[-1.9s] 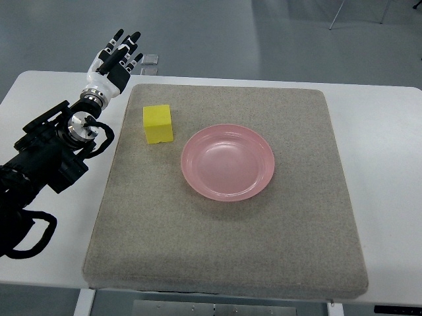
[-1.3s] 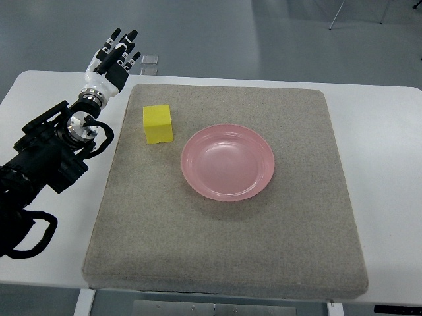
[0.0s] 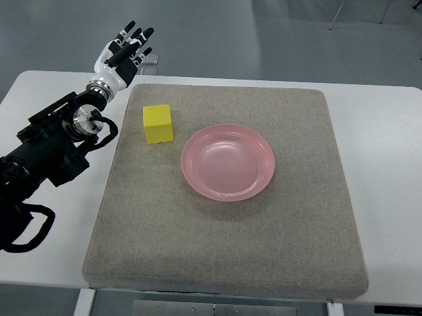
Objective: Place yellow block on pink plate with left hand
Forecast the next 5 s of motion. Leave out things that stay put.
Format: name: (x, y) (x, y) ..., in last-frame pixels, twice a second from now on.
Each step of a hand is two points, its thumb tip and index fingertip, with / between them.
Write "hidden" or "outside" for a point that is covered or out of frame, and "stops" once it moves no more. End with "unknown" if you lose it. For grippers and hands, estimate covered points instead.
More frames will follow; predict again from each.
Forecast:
yellow block: (158, 124) (158, 124) (158, 124) (158, 124) (158, 124) (158, 124) (158, 124) (158, 124) (158, 122) (158, 121) (167, 109)
black and white robot hand: (152, 30)/(134, 22) (181, 49)/(165, 21) (178, 66)/(178, 22) (158, 104)/(177, 62) (149, 128)/(178, 90) (146, 138)/(176, 101) (148, 140)/(176, 104) (157, 143)/(184, 108) (155, 134)/(177, 107) (160, 130)/(174, 113) (169, 117)/(184, 100)

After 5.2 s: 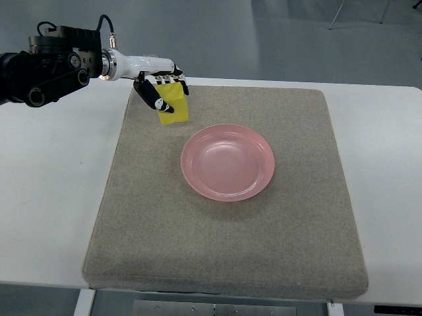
yellow block: (171, 103) (200, 123) (228, 143) (226, 150) stops
black and white robot hand: (173, 111)/(188, 94) (199, 132)/(217, 115) (226, 152)/(246, 137) (223, 160)/(245, 145) (219, 161)/(248, 140) (218, 161)/(254, 131) (192, 114)/(220, 78) (172, 84)/(186, 42) (163, 63)/(162, 25) (158, 47)/(145, 17) (154, 41)/(136, 18)

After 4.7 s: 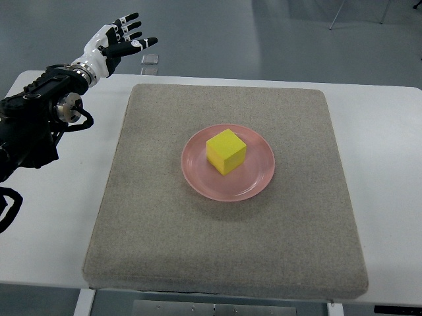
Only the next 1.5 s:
black and white robot hand: (156, 40)/(138, 14) (153, 41)/(134, 20) (150, 42)/(131, 25) (148, 42)/(129, 28)

